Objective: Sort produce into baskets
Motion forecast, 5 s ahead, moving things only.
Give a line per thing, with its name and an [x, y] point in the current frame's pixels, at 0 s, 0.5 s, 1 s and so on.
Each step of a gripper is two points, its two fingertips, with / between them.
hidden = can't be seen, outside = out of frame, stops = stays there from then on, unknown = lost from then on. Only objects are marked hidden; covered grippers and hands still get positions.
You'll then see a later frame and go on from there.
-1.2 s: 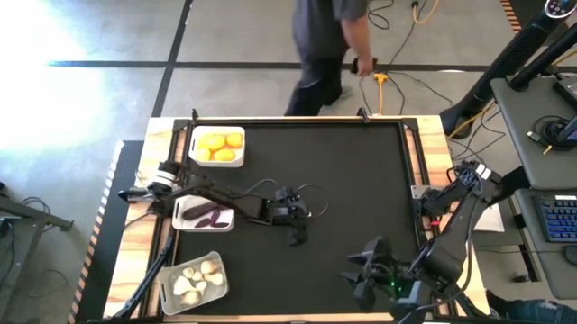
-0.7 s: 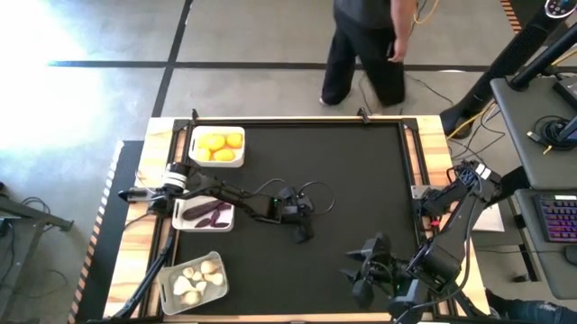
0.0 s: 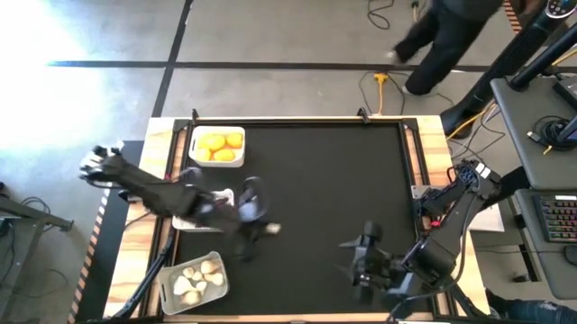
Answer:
small white garlic bulb: [272, 229] [244, 250] [216, 271] [205, 279] stops
left gripper: [275, 224]/[273, 234] [246, 244]/[240, 254] [217, 265]/[208, 274] [222, 228]/[218, 242] [242, 169]/[241, 178] [243, 139]/[243, 143] [237, 121]/[237, 124] [233, 131]/[234, 134] [230, 147]/[230, 150] [220, 145]/[221, 148] [220, 153]/[221, 155]
right gripper: [338, 246]/[334, 265] [325, 220]/[321, 240] [312, 195]/[307, 215] [302, 175]/[301, 195] [322, 160]/[322, 178] [350, 158]/[350, 176] [372, 164]/[373, 182] [375, 175]/[377, 191] [370, 184]/[374, 199] stops

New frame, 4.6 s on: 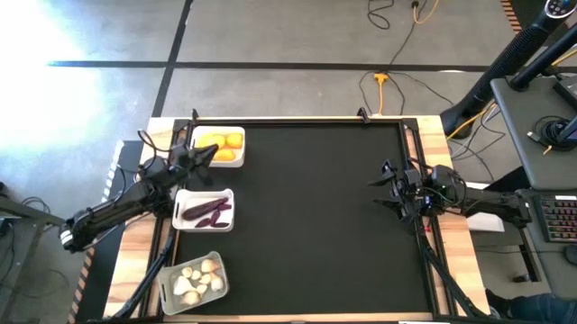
left gripper: [217, 144]/[218, 147] [221, 155]/[222, 157] [224, 160]/[225, 163] [225, 162]/[226, 165] [226, 165]/[227, 167] [228, 172]/[228, 175] [228, 175]/[228, 177] stops
right gripper: [368, 184]/[372, 200] [368, 184]/[372, 200] [368, 184]/[372, 200] [368, 192]/[374, 208] [369, 200]/[376, 216] [369, 200]/[376, 216] [364, 182]/[367, 198] stops

